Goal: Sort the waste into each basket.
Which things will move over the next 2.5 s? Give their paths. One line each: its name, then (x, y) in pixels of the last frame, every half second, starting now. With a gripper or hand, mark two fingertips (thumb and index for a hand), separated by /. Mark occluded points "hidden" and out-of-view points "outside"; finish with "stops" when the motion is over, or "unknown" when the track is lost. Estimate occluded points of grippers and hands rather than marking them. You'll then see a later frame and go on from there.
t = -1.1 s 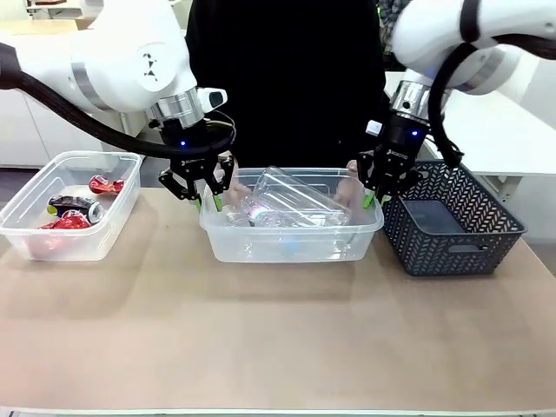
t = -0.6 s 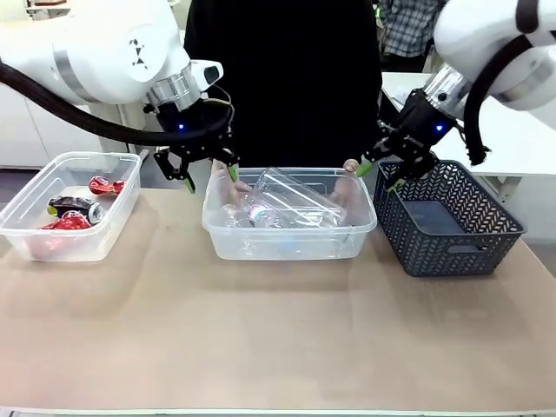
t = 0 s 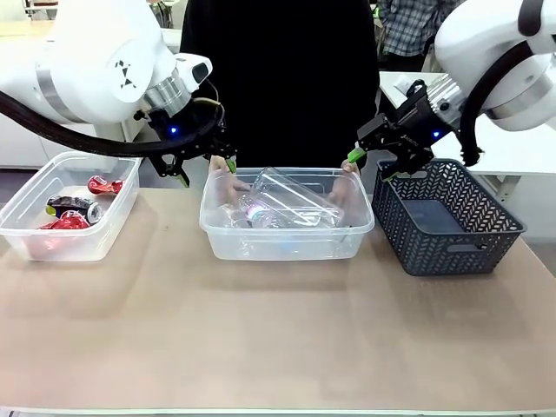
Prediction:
clear plastic bin with bottles: (287, 215) (279, 213) (269, 206) (247, 190) (196, 194) (169, 208)
hand on the left: (215, 170)/(249, 189) (218, 167)/(246, 186) (218, 160)/(239, 182) (209, 144)/(223, 172) (202, 142)/(207, 156) outside
hand on the right: (347, 169)/(328, 197) (342, 168)/(323, 198) (336, 165)/(317, 197) (312, 161)/(296, 193) (257, 177)/(255, 195) (299, 166)/(295, 173)
robot's left gripper: (232, 169)/(190, 182) (233, 168)/(191, 181) (225, 135)/(187, 162) (113, 62)/(119, 121) (147, 69)/(141, 126) (141, 69)/(135, 126)
robot's right gripper: (381, 177)/(351, 159) (380, 180)/(350, 161) (408, 159)/(390, 120) (482, 98)/(503, 33) (469, 99)/(486, 31) (474, 99)/(492, 31)

